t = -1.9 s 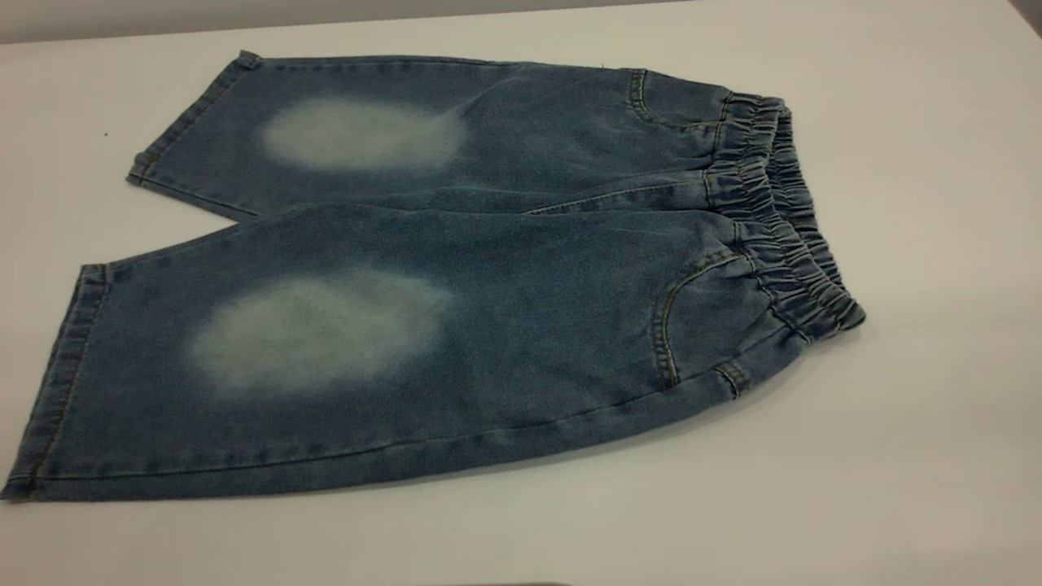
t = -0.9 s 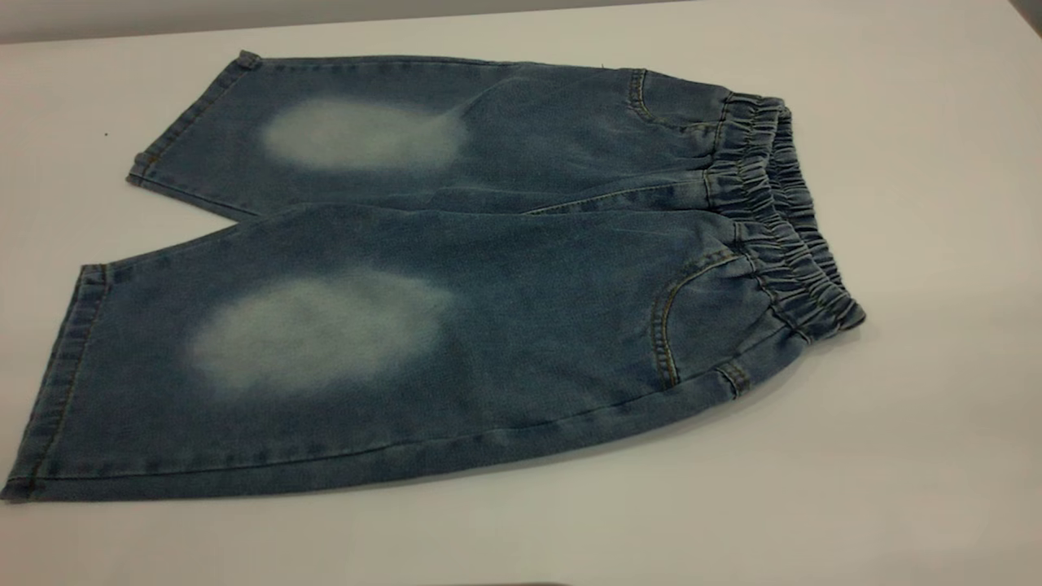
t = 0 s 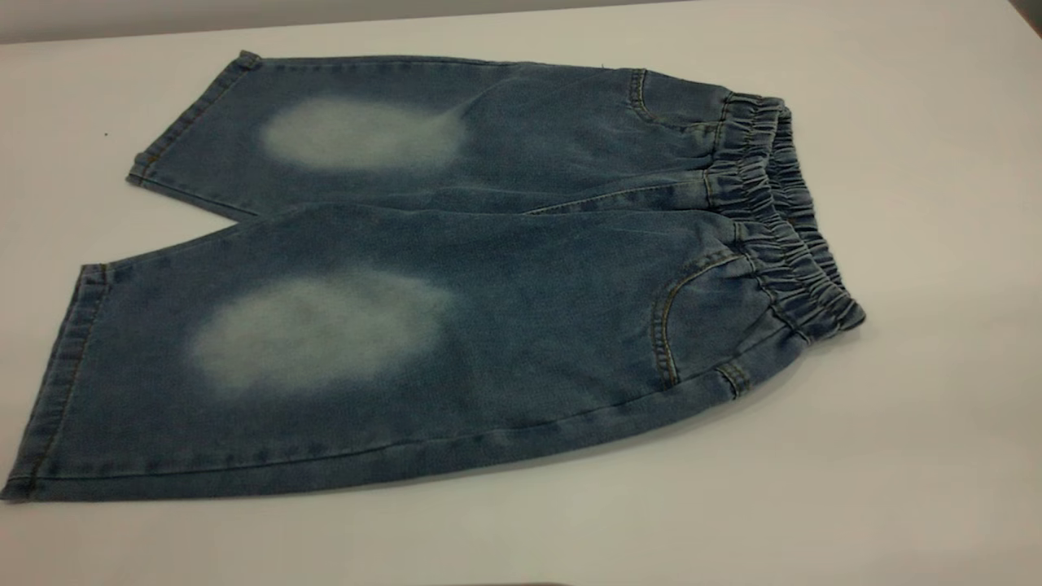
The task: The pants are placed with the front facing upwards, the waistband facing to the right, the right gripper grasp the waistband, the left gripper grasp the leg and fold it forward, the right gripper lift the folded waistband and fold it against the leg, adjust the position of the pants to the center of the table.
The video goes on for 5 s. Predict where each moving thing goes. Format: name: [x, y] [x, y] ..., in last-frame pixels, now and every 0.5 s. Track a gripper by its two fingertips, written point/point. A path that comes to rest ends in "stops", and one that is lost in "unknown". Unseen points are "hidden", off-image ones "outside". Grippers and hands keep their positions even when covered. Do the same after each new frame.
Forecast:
left gripper: outside outside outside outside [37, 208]/[0, 266] [57, 190]/[0, 252] [58, 189]/[0, 251] [58, 188]/[0, 250] [59, 187]/[0, 249] [41, 226]/[0, 282] outside
right gripper: outside outside outside [876, 179]/[970, 239] [783, 282]/[867, 346] [751, 322]/[824, 382] [755, 310]/[827, 363] [759, 298]/[830, 344] [761, 290]/[827, 327] [766, 293]/[802, 315] [769, 298]/[785, 311]

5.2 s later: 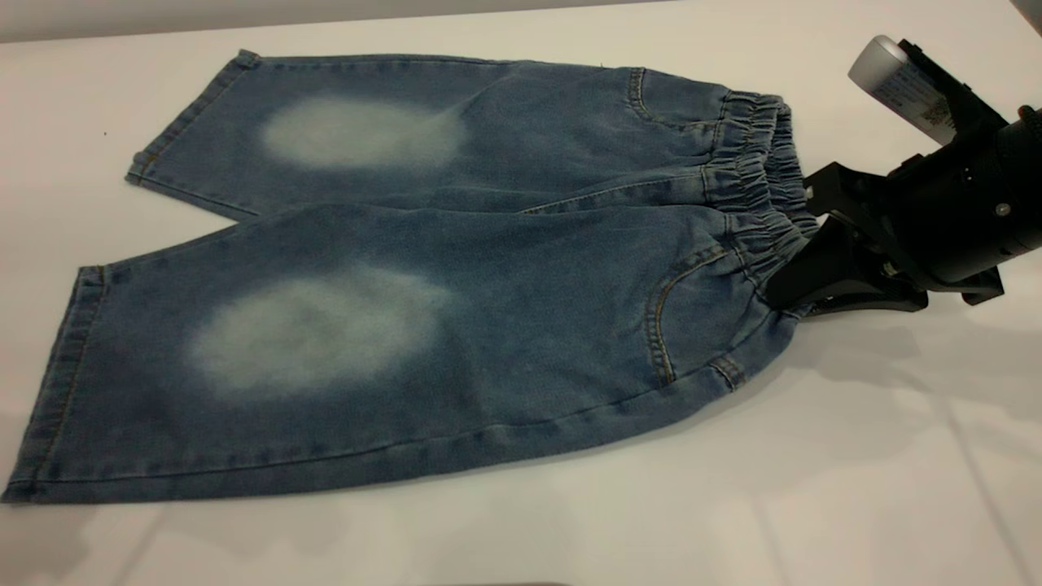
blue denim pants: [431, 277] [431, 277] [431, 277] [431, 277] [429, 280] [427, 279] [427, 275] [428, 266] [423, 264] [423, 243] [445, 232]
left gripper: outside [19, 449]/[0, 472] [65, 475]/[8, 485] [71, 487]/[12, 494] [67, 512]/[22, 506] [63, 513]/[31, 503] [52, 487]/[39, 488] [49, 429]/[36, 435] outside outside outside
right gripper: [768, 298]/[785, 311] [768, 298]/[785, 311] [768, 298]/[785, 311] [768, 298]/[785, 311] [768, 298]/[785, 311] [767, 298]/[783, 311] [767, 298]/[783, 311] [764, 296]/[782, 309] [751, 269]/[770, 285] [780, 284]/[804, 301] [779, 257]/[800, 278]

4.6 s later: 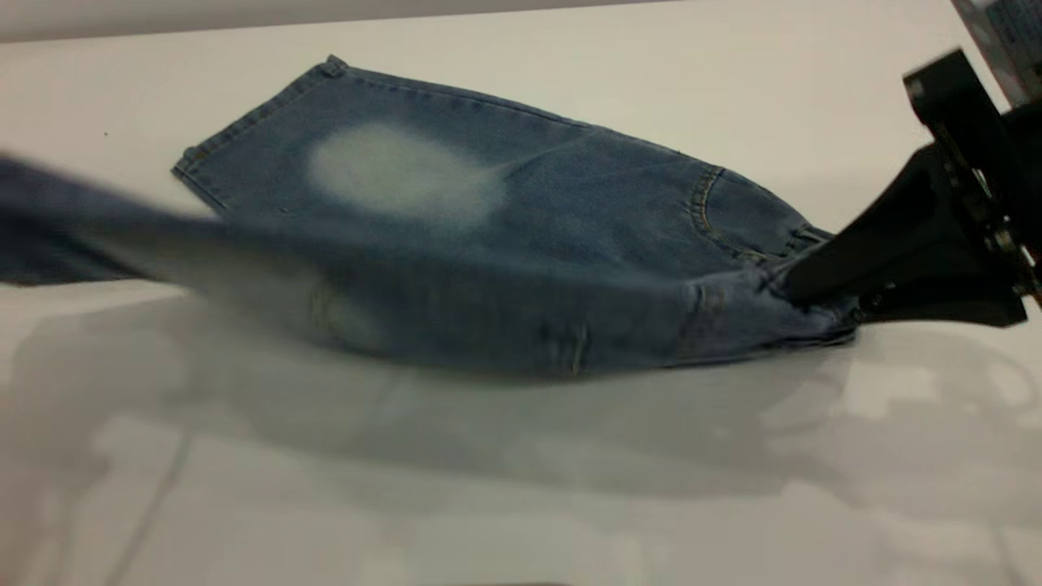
blue denim pants: [423, 239] [450, 231] [477, 222] [504, 214] [513, 212] [513, 212] [513, 212] [511, 211] [488, 200] [467, 188] [477, 181]
left gripper: outside outside outside [283, 75]/[270, 88] [277, 66]/[235, 75] [251, 61]/[189, 52] [290, 65]/[225, 47] [379, 80]/[338, 88] [493, 153]/[465, 171] [585, 219]/[558, 233] [568, 180]/[540, 204]
right gripper: [786, 286]/[811, 304] [777, 250]/[797, 272] [767, 213]/[784, 239] [758, 176]/[771, 206] [760, 182]/[791, 241] [727, 199]/[789, 296] [743, 255]/[826, 341] [778, 267]/[837, 307] [750, 146]/[781, 161] [703, 16]/[723, 26] outside

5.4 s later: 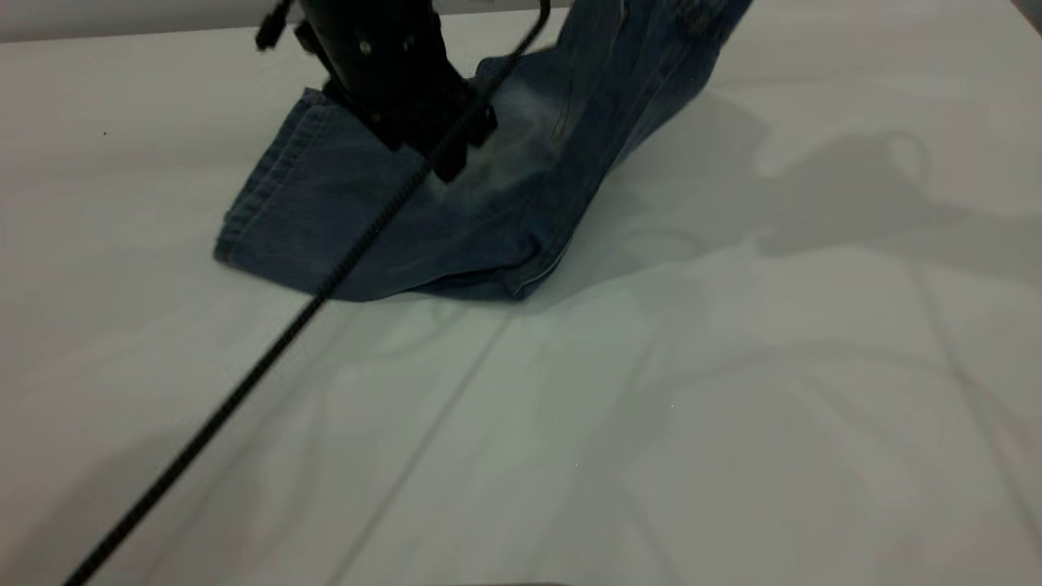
blue denim pants: [482, 166] [483, 166] [475, 173] [449, 171] [440, 179] [423, 180] [420, 181] [420, 181] [438, 191] [475, 207] [474, 206]
left gripper: [485, 135]/[449, 176] [503, 117]/[467, 158] outside outside outside outside outside outside outside outside outside
right gripper: outside outside outside outside [371, 28]/[391, 41] [250, 72]/[345, 76] [290, 110]/[377, 141] [357, 167]/[419, 224] [374, 204]/[455, 243] [417, 239]/[511, 257] outside

